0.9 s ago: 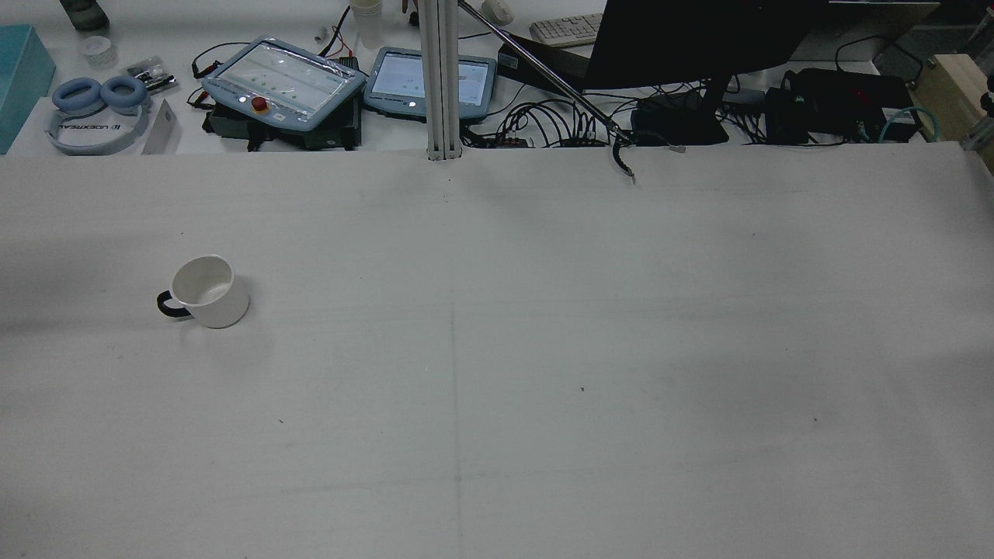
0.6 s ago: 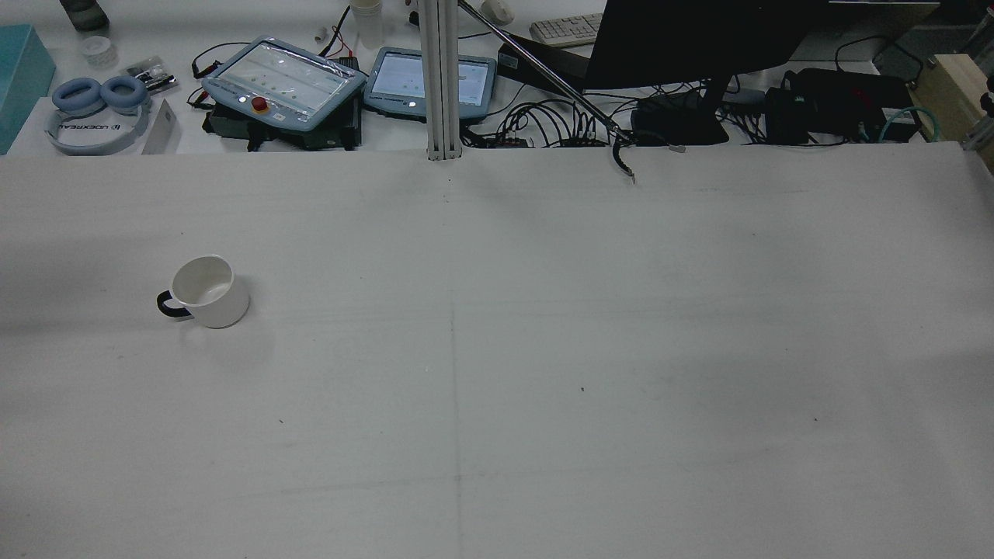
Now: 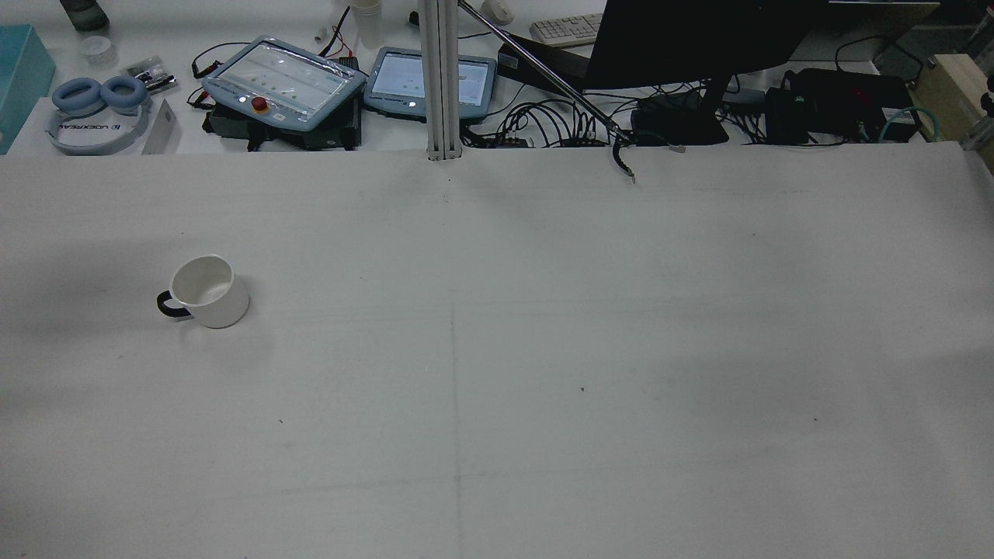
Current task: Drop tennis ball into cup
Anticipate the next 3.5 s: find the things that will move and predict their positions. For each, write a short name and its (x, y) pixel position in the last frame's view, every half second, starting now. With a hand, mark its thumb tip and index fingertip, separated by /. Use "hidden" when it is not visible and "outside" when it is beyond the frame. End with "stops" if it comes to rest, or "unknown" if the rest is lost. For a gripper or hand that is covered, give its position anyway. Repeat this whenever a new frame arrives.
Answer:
yellow tennis ball: hidden (72, 175) (134, 208) (167, 226) (189, 246) (209, 281) (211, 291) (213, 300)
five-fingered robot hand: outside (111, 239)/(125, 191) (166, 268)/(180, 223) (197, 285)/(208, 241) (211, 295)/(221, 252) (202, 289)/(230, 235) (174, 252)/(205, 194) (145, 214)/(181, 153)

